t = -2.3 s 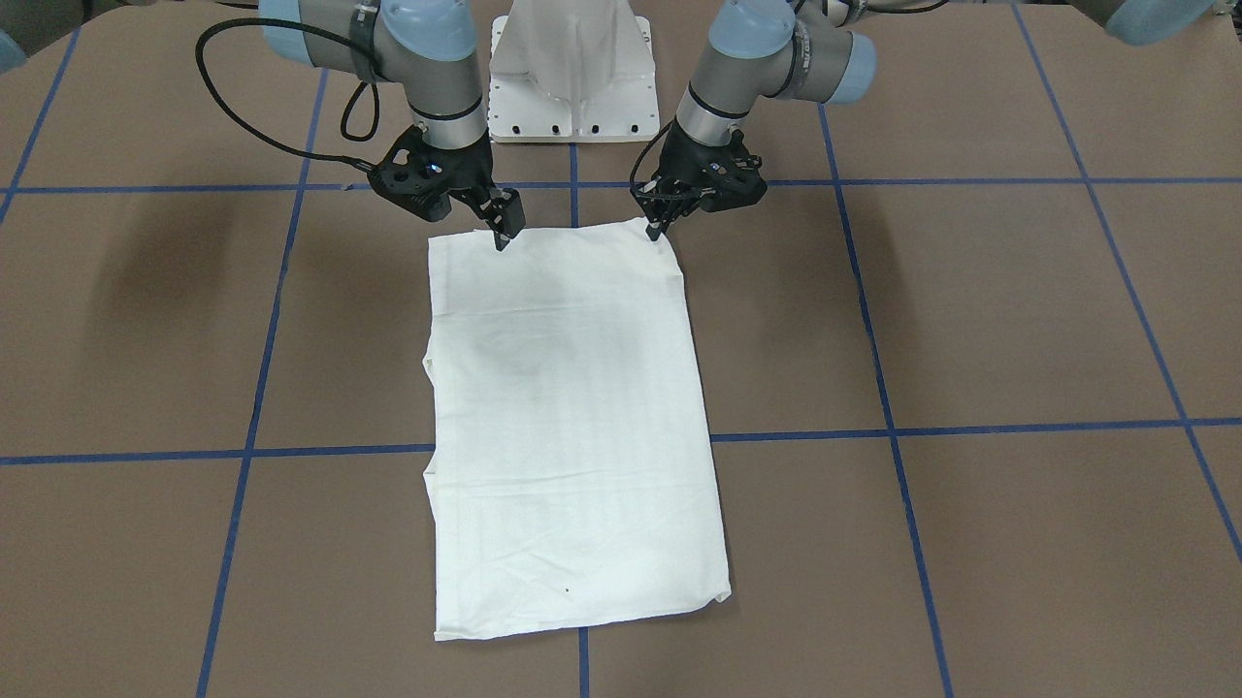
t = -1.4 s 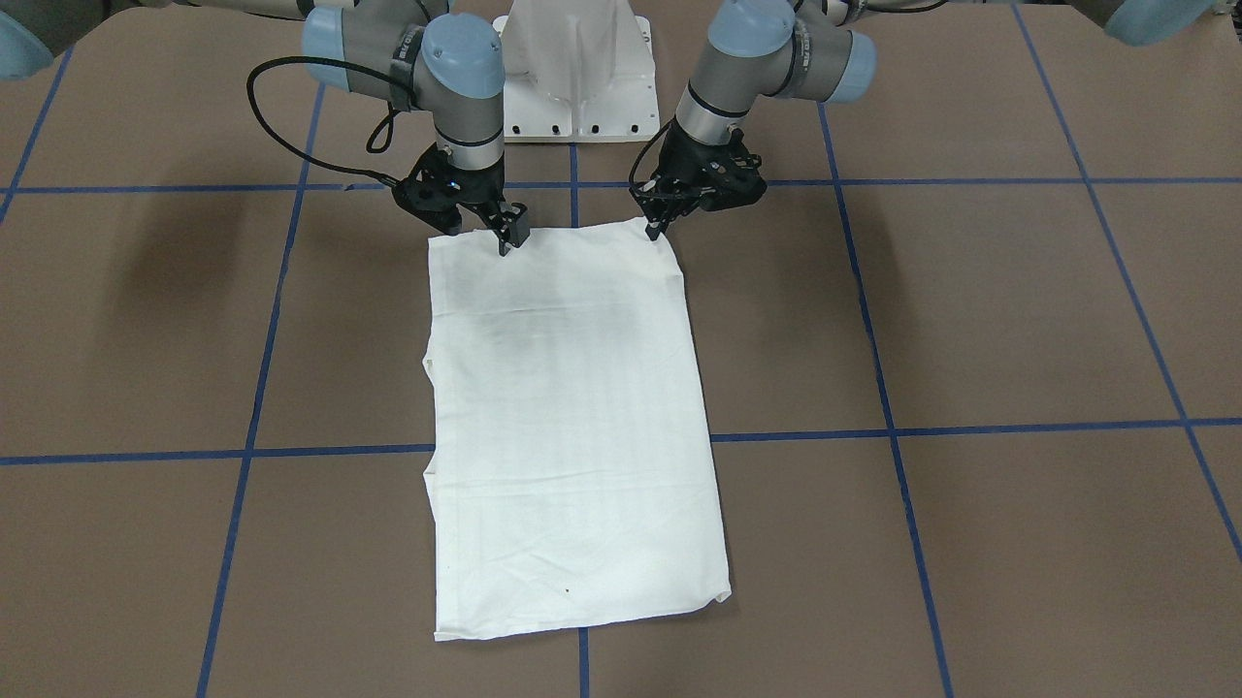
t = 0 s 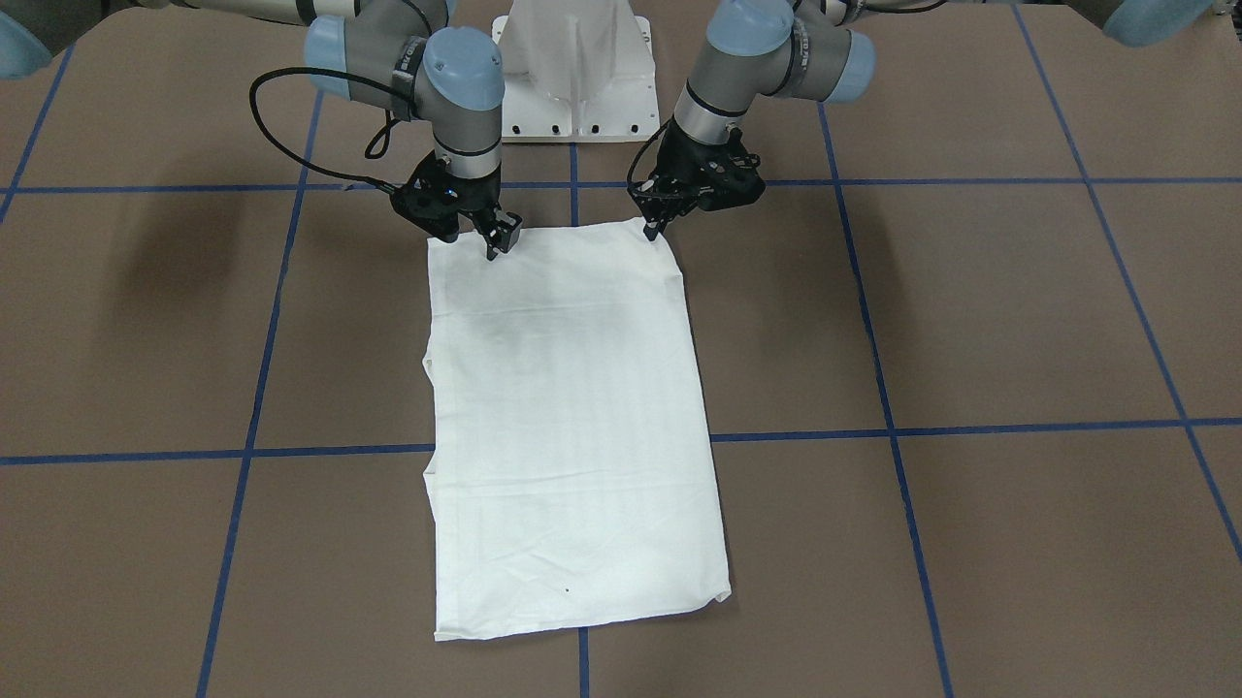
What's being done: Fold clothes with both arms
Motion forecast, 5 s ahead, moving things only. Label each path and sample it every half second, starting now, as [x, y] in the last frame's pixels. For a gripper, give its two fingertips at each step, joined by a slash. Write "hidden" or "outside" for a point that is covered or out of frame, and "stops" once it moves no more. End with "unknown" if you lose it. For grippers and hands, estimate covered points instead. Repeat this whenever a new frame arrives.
white cloth: [567, 429] [565, 425] [563, 422] [561, 412] [559, 386] [562, 293] [572, 254] [572, 294] [571, 334] [571, 360] [570, 372]
robot's left gripper: [651, 238]/[650, 238] [651, 239]/[650, 239] [652, 239]/[651, 240] [652, 240]/[651, 240] [652, 214]/[651, 214] [663, 117]/[662, 117] [655, 104]/[654, 104] [659, 212]/[658, 212] [674, 336]/[673, 337] [679, 372]/[678, 373] [681, 379]/[680, 379]
robot's right gripper: [489, 257]/[454, 235] [490, 256]/[463, 239] [488, 246]/[482, 243] [495, 234]/[492, 233] [496, 204]/[493, 202] [509, 118]/[505, 117] [508, 125]/[505, 124] [487, 231]/[483, 230] [492, 338]/[488, 336] [500, 392]/[496, 390] [497, 404]/[490, 400]

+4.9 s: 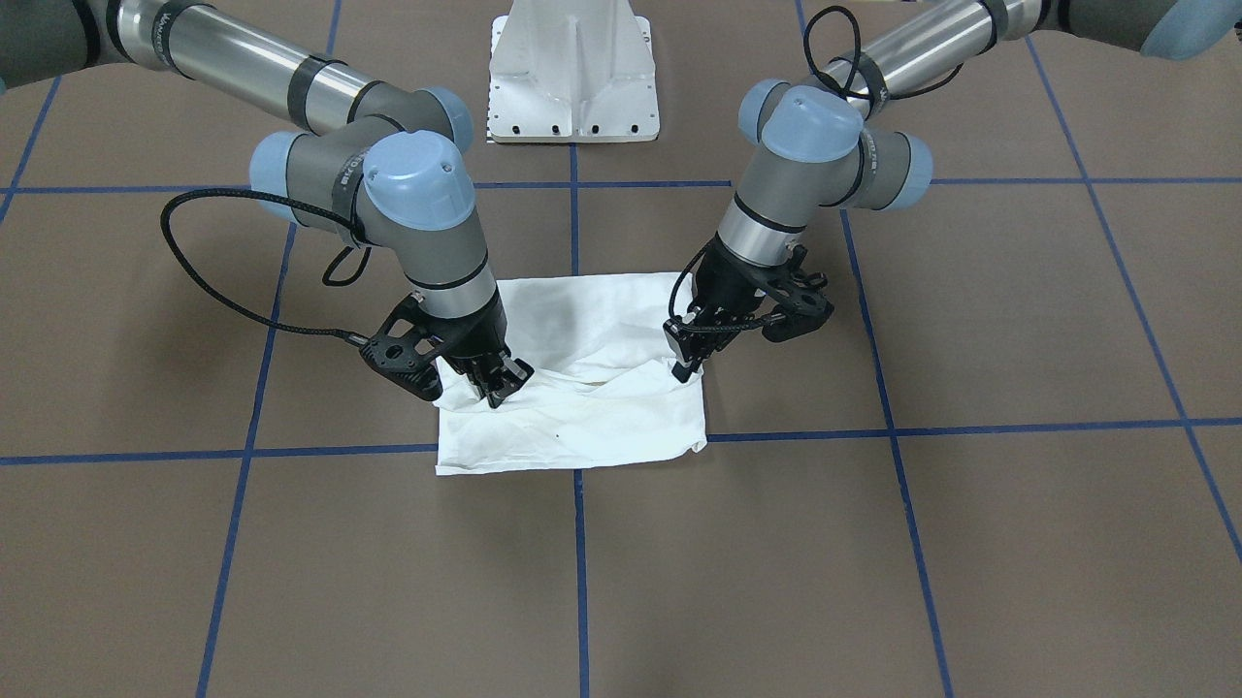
robot's left gripper: [682, 379]/[681, 379] [713, 390]/[686, 400] [792, 404]/[738, 421] [907, 424]/[847, 435] [948, 432]/[885, 441] [951, 433]/[888, 442] [954, 434]/[892, 444] [1033, 452]/[961, 454] outside/[1231, 475] outside outside
robot's right gripper: [496, 403]/[491, 400] [497, 422]/[463, 402] [521, 414]/[460, 383] [575, 356]/[509, 339] [606, 357]/[539, 347] [605, 424]/[536, 417] [607, 475]/[534, 470] [499, 542]/[411, 543] [31, 557]/outside outside outside

